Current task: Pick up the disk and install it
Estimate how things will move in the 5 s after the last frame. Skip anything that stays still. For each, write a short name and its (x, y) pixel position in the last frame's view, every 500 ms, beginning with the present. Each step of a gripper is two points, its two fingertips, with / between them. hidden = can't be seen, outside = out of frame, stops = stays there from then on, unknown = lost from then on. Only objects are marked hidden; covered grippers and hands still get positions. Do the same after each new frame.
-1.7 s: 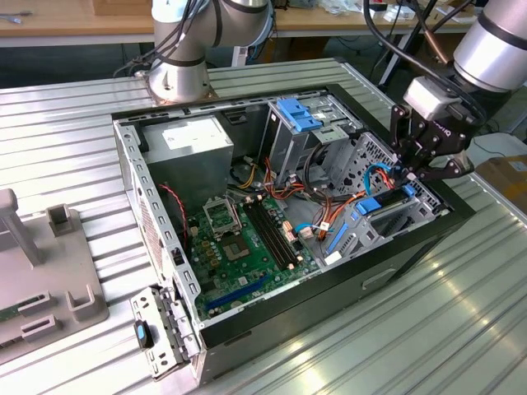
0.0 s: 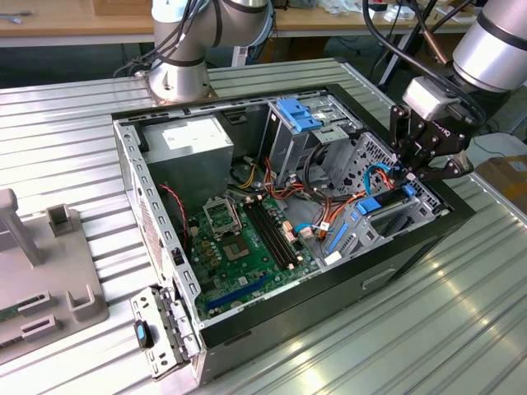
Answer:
gripper: (395, 176)/(402, 183) (402, 174)/(409, 180) (405, 171)/(411, 177) (410, 163)/(417, 170) (412, 161)/(418, 168) (411, 161)/(418, 168) (408, 163)/(414, 170) (402, 165)/(408, 172) (394, 167)/(401, 175) stops

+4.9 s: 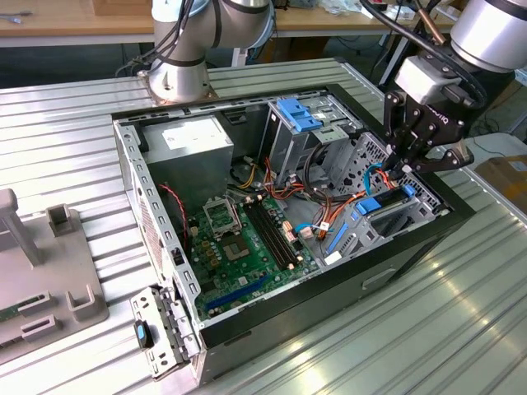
gripper: (391, 169)/(397, 177) (390, 170)/(396, 177) (390, 171)/(396, 178) (393, 175)/(400, 182) (395, 172)/(402, 180) (396, 170)/(403, 178) (397, 166)/(404, 173) (398, 161)/(404, 168) (401, 159)/(408, 166) (398, 165)/(404, 172) (394, 170)/(400, 177)

